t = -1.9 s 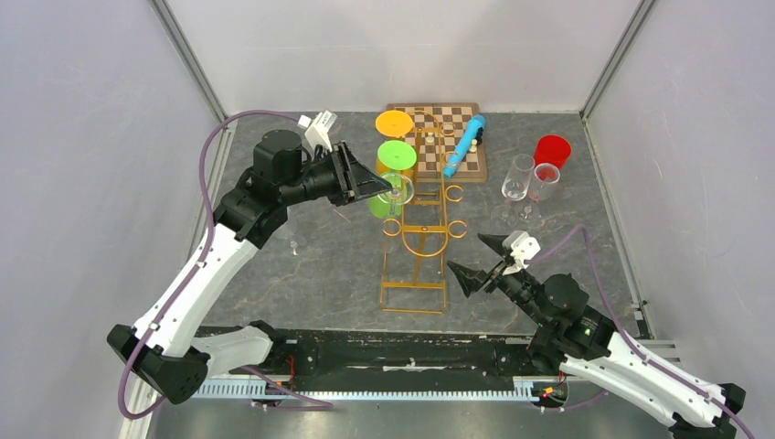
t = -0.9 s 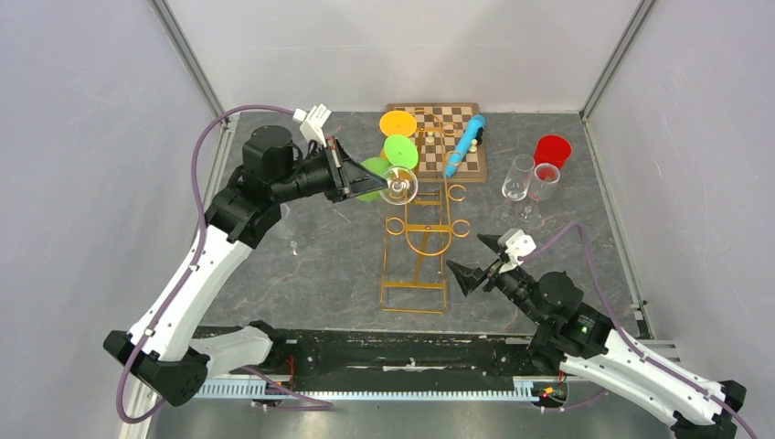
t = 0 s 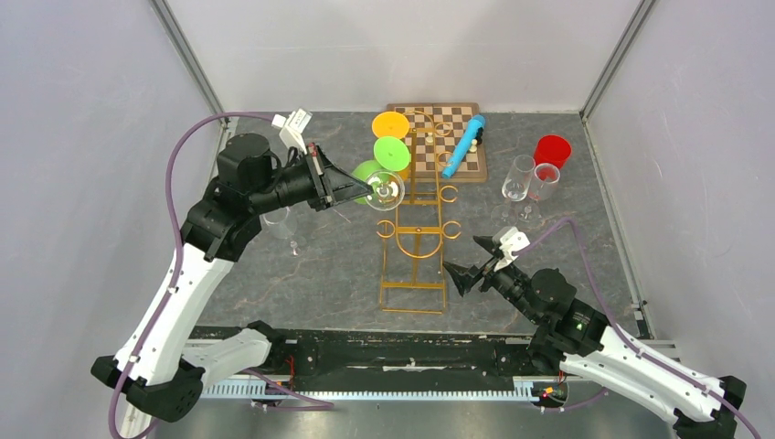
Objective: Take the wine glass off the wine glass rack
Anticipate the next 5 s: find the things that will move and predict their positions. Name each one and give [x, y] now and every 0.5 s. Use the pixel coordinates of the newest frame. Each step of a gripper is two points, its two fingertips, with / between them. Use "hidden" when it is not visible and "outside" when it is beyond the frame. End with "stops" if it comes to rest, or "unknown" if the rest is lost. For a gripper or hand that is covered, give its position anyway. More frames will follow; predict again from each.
clear wine glass: [372, 195] [378, 193] [384, 190] [376, 184] [360, 189] [348, 218] [341, 267] [337, 280] [340, 260] [355, 263] [366, 274]
robot's left gripper: [371, 188]/[371, 188] [376, 183]/[376, 183] [375, 172]/[375, 172] [362, 171]/[362, 171] [348, 178]/[348, 178] [337, 211]/[337, 211] [331, 264]/[331, 264] [325, 277]/[325, 277] [330, 257]/[330, 257] [349, 261]/[349, 261] [363, 277]/[363, 277]
robot's right gripper: [444, 261]/[472, 237] [445, 260]/[473, 236] [446, 260]/[475, 236] [447, 260]/[476, 236] [448, 259]/[478, 235] [444, 266]/[471, 240] [424, 289]/[443, 266] [413, 299]/[428, 284] [411, 294]/[425, 284] stops

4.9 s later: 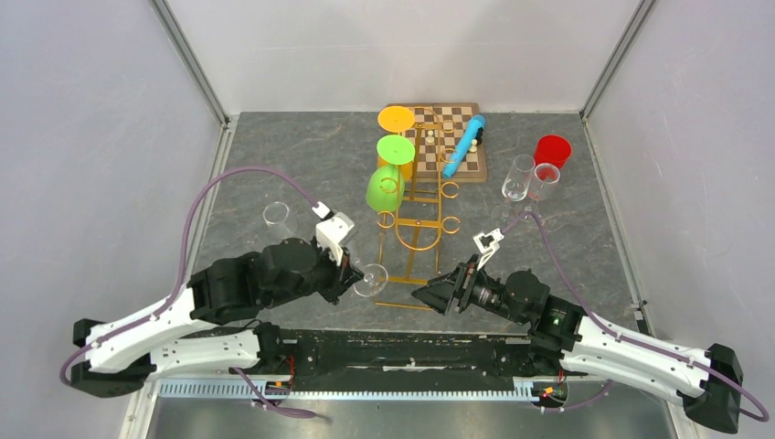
clear wine glass: [366, 272] [370, 287] [374, 285] [381, 289] [386, 292] [386, 293] [379, 290] [377, 295] [385, 300] [398, 298] [409, 295]
robot's left gripper: [362, 273]/[362, 273] [372, 297]/[372, 297] [381, 320]/[381, 320] [389, 332]/[389, 332] [395, 338]/[395, 338] [398, 343]/[398, 343] [400, 347]/[400, 347] [392, 337]/[401, 353] [393, 312]/[406, 330] [394, 286]/[409, 303] [384, 280]/[398, 295]
robot's right gripper: [412, 291]/[427, 282] [410, 293]/[425, 285] [401, 302]/[414, 294] [394, 311]/[404, 304] [387, 320]/[396, 314] [385, 324]/[389, 320] [383, 321]/[384, 320] [384, 327]/[385, 326] [396, 327]/[397, 325] [409, 323]/[411, 320] [423, 313]/[425, 310]

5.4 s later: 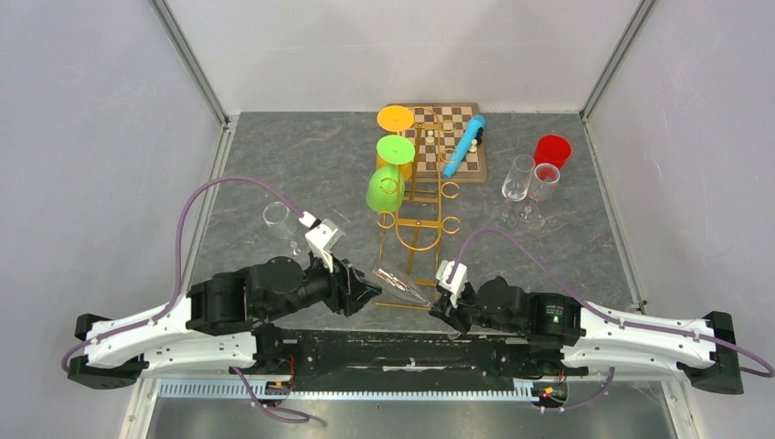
clear wine glass: [413, 293] [412, 293] [412, 291] [409, 289] [408, 289] [407, 290] [386, 282] [364, 274] [340, 257] [340, 233] [333, 202]
robot's left gripper: [366, 275]/[381, 287] [351, 263]/[367, 268] [357, 268]/[370, 272] [364, 272]/[372, 274] [370, 275]/[373, 276] [373, 276]/[373, 276] [364, 282]/[364, 282] [339, 270]/[339, 270] [313, 251]/[313, 251] [317, 224]/[317, 224] [314, 192]/[314, 192]
robot's right gripper: [430, 310]/[431, 307] [432, 307]/[432, 304] [432, 302]/[433, 299] [427, 299]/[428, 296] [426, 299]/[427, 295] [428, 298]/[429, 294] [426, 297]/[431, 281] [426, 296]/[432, 279] [427, 295]/[433, 278] [422, 295]/[429, 278] [413, 302]/[421, 281]

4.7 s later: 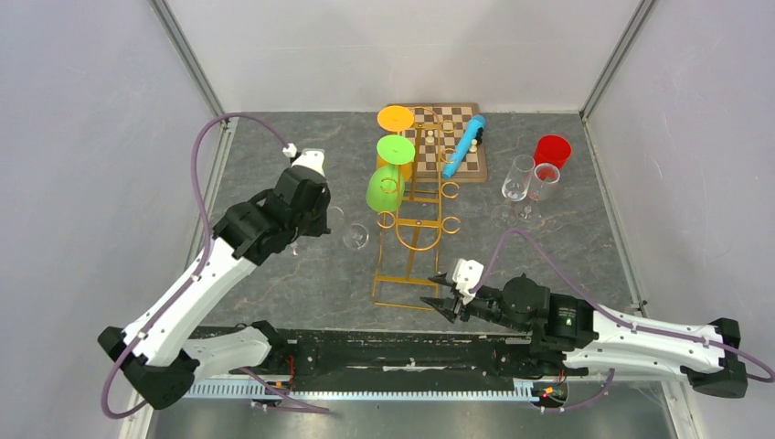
clear wine glass: [341, 226] [329, 194] [318, 184] [303, 182] [301, 181] [295, 179] stops
robot's left gripper: [322, 217]/[322, 217] [307, 185]/[307, 185] [300, 174]/[300, 174] [286, 172]/[286, 172] [281, 172]/[284, 171] [276, 170]/[288, 167] [279, 160]/[294, 155] [312, 151]/[326, 148] [351, 147]/[361, 141] [378, 150]/[385, 145] [384, 148]/[385, 147]
robot's right gripper: [420, 296]/[427, 279] [413, 306]/[422, 282] [417, 301]/[435, 266] [423, 303]/[444, 268] [427, 304]/[449, 270] stops

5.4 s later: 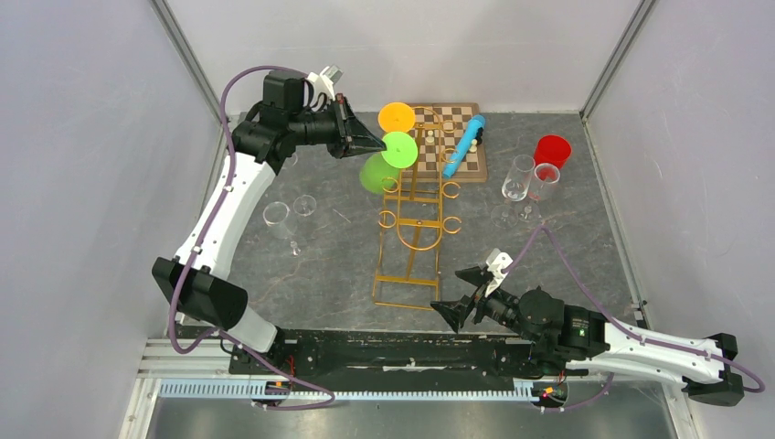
green wine glass: [386, 165] [386, 162] [384, 159] [376, 156] [364, 157] [350, 170] [340, 201] [341, 240] [344, 266] [364, 277] [385, 284]
robot's left gripper: [385, 147]/[385, 147] [386, 145]/[386, 145] [382, 141]/[382, 141] [375, 140]/[375, 140] [362, 133]/[362, 133] [345, 153]/[345, 153] [334, 199]/[334, 199] [340, 246]/[340, 246] [342, 273]/[342, 273] [366, 294]/[366, 294] [390, 314]/[390, 314]
robot's right gripper: [431, 302]/[454, 273] [431, 301]/[454, 273] [431, 302]/[454, 274] [431, 302]/[454, 274] [432, 302]/[455, 274] [435, 299]/[460, 273] [433, 299]/[457, 270] [430, 304]/[453, 274] [424, 302]/[449, 279] [422, 293]/[447, 277] [417, 294]/[441, 281]

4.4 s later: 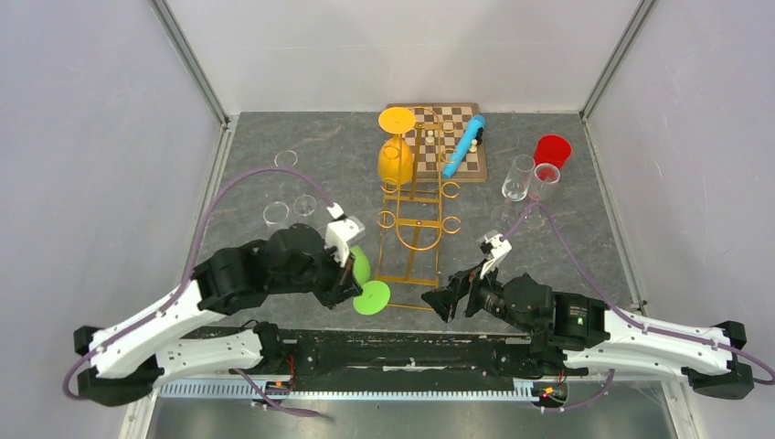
green wine glass: [361, 276] [382, 284] [399, 290] [402, 294] [400, 297] [398, 300] [401, 301] [411, 297] [418, 298] [419, 295] [416, 288]
robot's left gripper: [362, 290]/[362, 290] [386, 312]/[386, 312] [408, 326]/[408, 326] [418, 334]/[418, 334] [424, 340]/[424, 340] [423, 339]/[423, 339] [419, 331]/[427, 348] [413, 311]/[426, 334] [390, 284]/[406, 299] [371, 267]/[388, 273] [371, 275]/[385, 277]
robot's right gripper: [422, 293]/[447, 278] [418, 294]/[443, 281] [412, 304]/[433, 291] [405, 316]/[423, 303] [403, 319]/[410, 314] [401, 319]/[401, 319] [408, 323]/[408, 323] [422, 314]/[423, 313] [430, 314]/[431, 313] [434, 310]/[434, 308] [432, 300]/[432, 299]

